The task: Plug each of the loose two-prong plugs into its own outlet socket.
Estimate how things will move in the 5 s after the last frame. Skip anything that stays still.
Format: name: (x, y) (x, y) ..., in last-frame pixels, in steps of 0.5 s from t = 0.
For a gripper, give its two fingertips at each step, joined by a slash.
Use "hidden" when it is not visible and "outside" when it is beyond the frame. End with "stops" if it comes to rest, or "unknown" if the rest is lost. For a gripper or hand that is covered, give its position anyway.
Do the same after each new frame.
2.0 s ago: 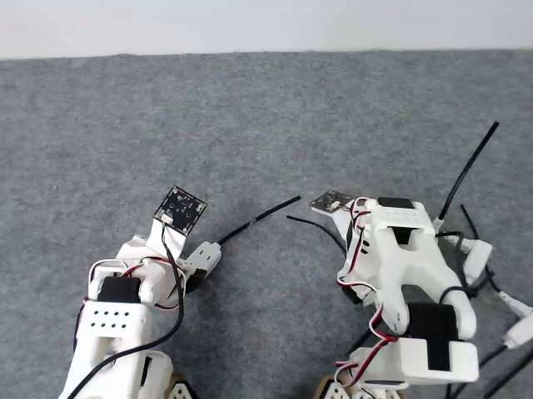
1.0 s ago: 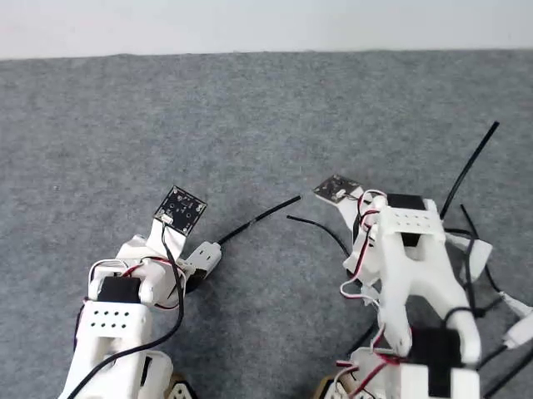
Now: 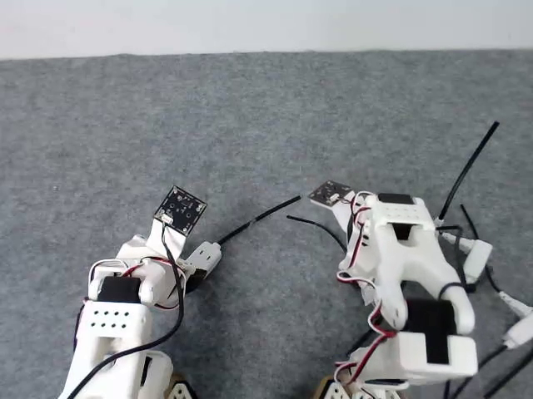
white two-prong plug with black cord: (361, 278) (362, 274) (361, 237) (299, 241) (283, 240) (329, 245) (349, 260) (347, 260) (345, 259) (332, 272) (329, 274)
left gripper: (158, 277)/(188, 289) (158, 277)/(188, 291) (156, 274)/(172, 282) (165, 278)/(179, 286) (176, 280)/(191, 290) (179, 278)/(196, 289) (170, 275)/(186, 285) stops
right gripper: (355, 290)/(377, 277) (358, 283)/(371, 273) (354, 247)/(368, 236) (295, 249)/(307, 238) (280, 248)/(291, 236) (323, 252)/(337, 241) (343, 268)/(362, 253) (344, 269)/(366, 253) (345, 271)/(371, 253) (334, 279)/(360, 262) (322, 284)/(347, 266)

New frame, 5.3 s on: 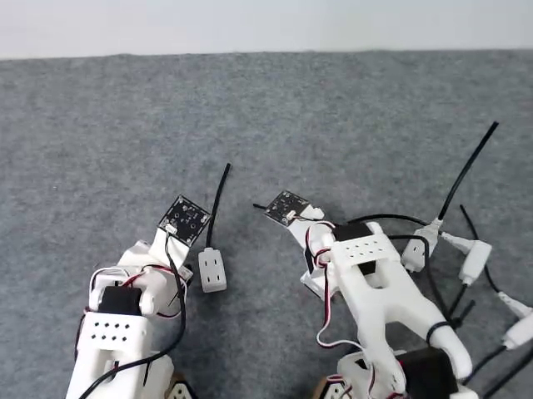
right gripper: (315, 287)/(339, 268) (317, 279)/(341, 261) (319, 274)/(343, 256) (319, 280)/(343, 262) (320, 282)/(344, 265) (322, 280)/(346, 263) (324, 278)/(348, 261) (320, 283)/(344, 267) stops

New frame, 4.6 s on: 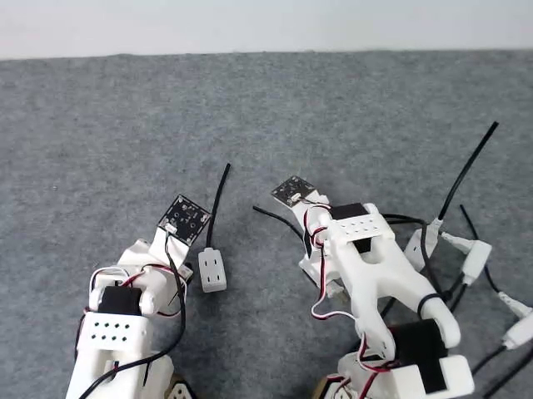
right gripper: (319, 288)/(342, 272) (320, 285)/(343, 269) (320, 286)/(343, 270) (319, 289)/(342, 273) (318, 293)/(342, 277) (315, 290)/(339, 274) (317, 286)/(341, 270) (322, 285)/(346, 270) (322, 290)/(345, 275) (321, 295)/(341, 281) (321, 298)/(335, 288)

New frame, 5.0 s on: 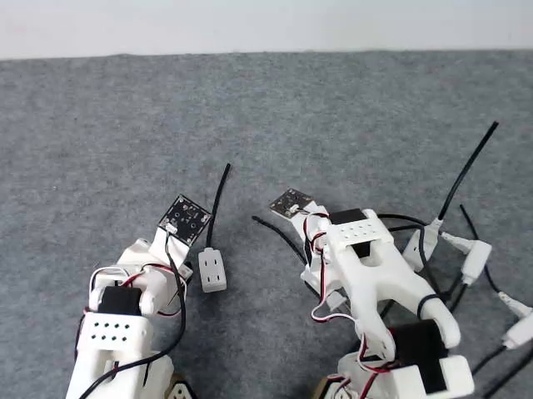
white two-prong plug with black cord: (327, 290) (326, 254) (260, 255) (249, 266) (236, 249) (223, 252) (213, 255) (212, 257) stops
left gripper: (168, 272)/(185, 281) (168, 273)/(184, 283) (168, 275)/(183, 285) (179, 284)/(192, 297) (150, 253)/(169, 259) (123, 235)/(143, 234) (117, 232)/(138, 229) stops
right gripper: (321, 298)/(335, 288) (319, 258)/(332, 250) (252, 258)/(266, 250) (241, 268)/(256, 260) (228, 251)/(244, 245) (215, 254)/(231, 249) (205, 256)/(221, 252) (204, 259)/(220, 255) (204, 260)/(220, 256) (204, 261)/(220, 255) (202, 265)/(217, 257)

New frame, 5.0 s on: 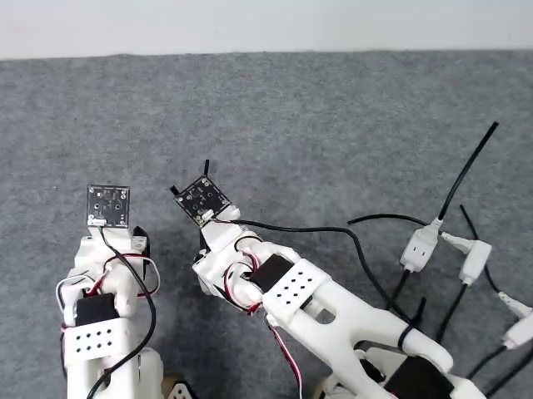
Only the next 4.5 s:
white outlet socket with straight black cord: (209, 268) (210, 270) (211, 273) (208, 275) (222, 269) (298, 226) (430, 259) (452, 285) (451, 293) (451, 293)
white two-prong plug with black cord: (209, 260) (211, 261) (212, 262) (211, 264) (222, 256) (295, 214) (437, 244) (448, 273) (423, 285) (423, 285)
white socket with inserted plug and black cords: (422, 243) (422, 243) (422, 243) (422, 243) (422, 243) (422, 243) (425, 245) (436, 255) stops
left gripper: (118, 232)/(138, 229) (118, 232)/(138, 229) (118, 232)/(138, 229) (118, 232)/(138, 229) (120, 228)/(140, 226) (130, 211)/(147, 211) (137, 214)/(155, 215) (138, 236)/(154, 238) (141, 253)/(156, 255) (145, 271)/(160, 273)
right gripper: (202, 265)/(217, 257) (204, 267)/(218, 258) (206, 269)/(219, 259) (204, 272)/(217, 261) (215, 264)/(229, 254) (287, 219)/(303, 213) (429, 243)/(446, 247) (443, 270)/(462, 276) (430, 272)/(457, 278) (421, 266)/(450, 265)

